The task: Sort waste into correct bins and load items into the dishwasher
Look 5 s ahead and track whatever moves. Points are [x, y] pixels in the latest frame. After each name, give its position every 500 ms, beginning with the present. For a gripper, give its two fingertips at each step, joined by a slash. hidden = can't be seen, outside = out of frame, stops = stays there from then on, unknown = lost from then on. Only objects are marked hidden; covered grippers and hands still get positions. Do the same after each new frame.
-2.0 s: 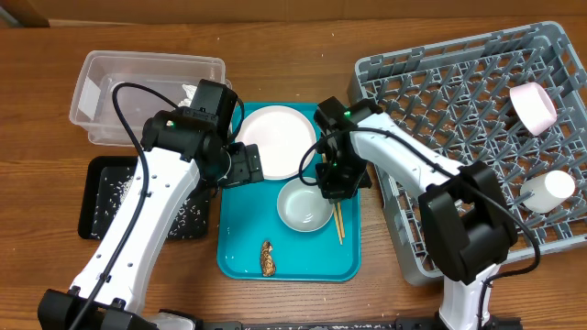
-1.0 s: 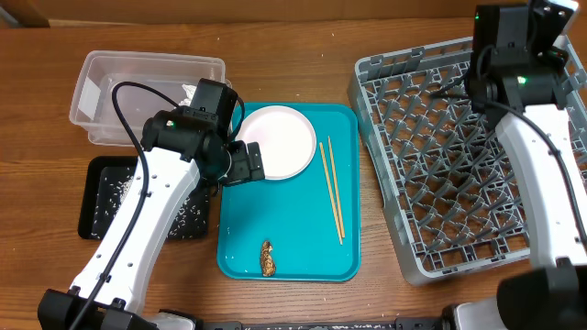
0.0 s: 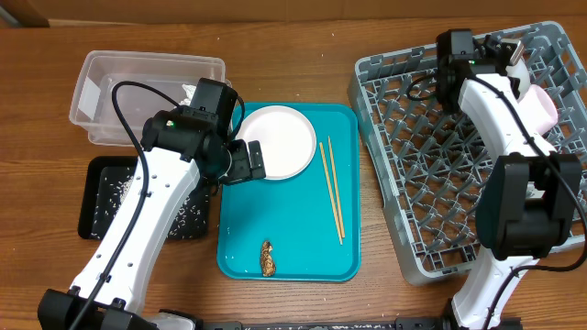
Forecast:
small white bowl: [513, 75] hidden [469, 93] stops
brown food scrap: [267, 258] [267, 258] [267, 258] [267, 258] [267, 258] [265, 257] hidden [134, 195] [135, 197] [135, 198] hidden
robot's left gripper: [211, 182]/[258, 171] [209, 186]/[257, 175] [221, 207]/[267, 199] [245, 255]/[288, 254] [258, 263]/[272, 262] [256, 249]/[258, 249] [178, 200]/[179, 199] [130, 199]/[133, 195] [128, 209]/[144, 193] [152, 183]/[174, 167] [196, 204]/[228, 194]
robot's right gripper: [516, 100]/[517, 100] [492, 106]/[511, 113] [453, 126]/[491, 142] [447, 127]/[485, 143] [447, 128]/[485, 144] [447, 130]/[485, 147] [447, 131]/[486, 148] [447, 132]/[486, 149] [447, 133]/[486, 150] [409, 120]/[447, 130] [324, 119]/[358, 116]

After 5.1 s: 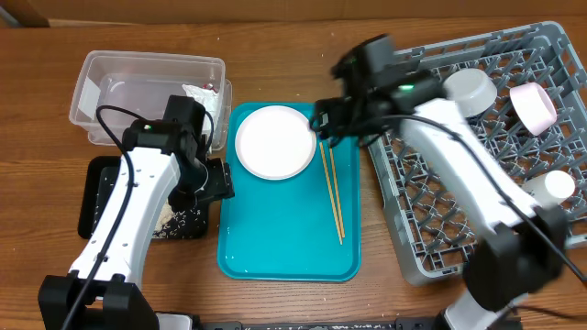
pale pink plate: [275, 142] [275, 142] [273, 143] [322, 100] [371, 57] [475, 37] [444, 89] [444, 92] stops
robot's right gripper: [311, 128]/[343, 126] [301, 156]/[324, 159] [299, 169]/[307, 171] [323, 161]/[323, 161] [429, 70]/[430, 70] [506, 74]/[507, 74] [482, 102]/[484, 102] [448, 105]/[466, 111] [351, 139]/[367, 140] [312, 183]/[327, 181] [318, 193]/[331, 191]

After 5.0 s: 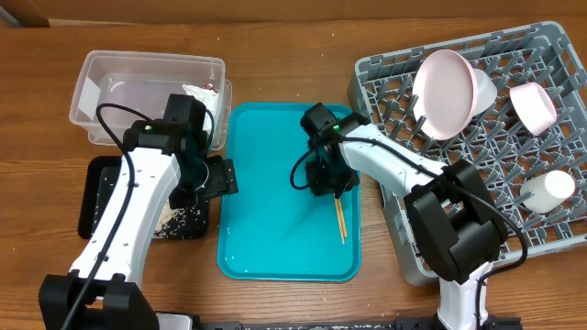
wooden chopstick: [334, 193] [338, 193] [338, 194] [348, 188] [375, 174] [402, 159] [414, 154] [416, 156] [415, 172] [413, 205] [415, 209]
robot's right gripper: [318, 193]/[331, 191] [321, 181]/[334, 178] [327, 186]/[340, 183] [335, 191]/[335, 191] [346, 170]/[346, 170] [408, 146]/[409, 146] [416, 150]/[416, 150] [416, 151]/[416, 151] [412, 162]/[412, 162] [403, 186]/[416, 184] [355, 149]/[372, 145]

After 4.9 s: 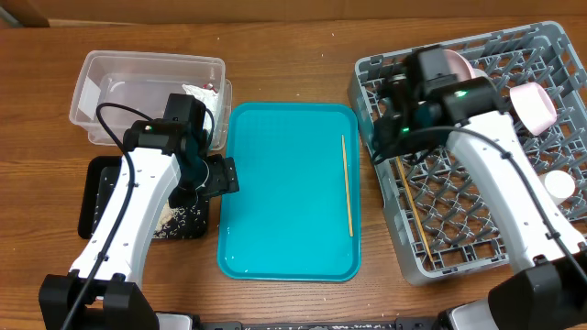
wooden chopstick: [347, 185] [347, 185] [345, 188] [347, 184] [406, 128] [410, 197] [411, 200] [412, 203] stops
robot's left gripper: [195, 199]/[234, 188] [195, 199]/[234, 188] [195, 199]/[234, 188] [195, 199]/[234, 188] [195, 199]/[234, 188] [195, 199]/[234, 188] [187, 178]/[233, 170] [174, 193]/[224, 185] [160, 203]/[213, 199] [153, 209]/[208, 206] [153, 209]/[208, 205]
robot's right gripper: [371, 147]/[388, 143] [336, 188]/[352, 184] [347, 199]/[348, 198] [349, 190]/[350, 190] [408, 148]/[409, 148] [404, 184]/[417, 181] [383, 112]/[428, 113] [429, 138]/[473, 151] [439, 166]/[490, 167] [440, 177]/[491, 177] [439, 177]/[491, 178]

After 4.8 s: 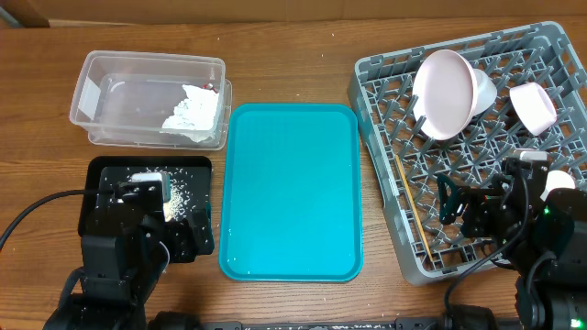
robot's left gripper: [153, 209]/[208, 205] [153, 209]/[208, 205] [153, 210]/[208, 206] [153, 210]/[208, 206] [153, 210]/[208, 206] [153, 210]/[208, 206] [153, 210]/[208, 206] [150, 215]/[206, 211] [159, 205]/[210, 201] [168, 191]/[217, 192] [174, 193]/[222, 197]
robot's right gripper: [440, 177]/[491, 178] [444, 182]/[499, 183] [437, 186]/[492, 178] [430, 180]/[483, 172] [419, 188]/[467, 182] stops

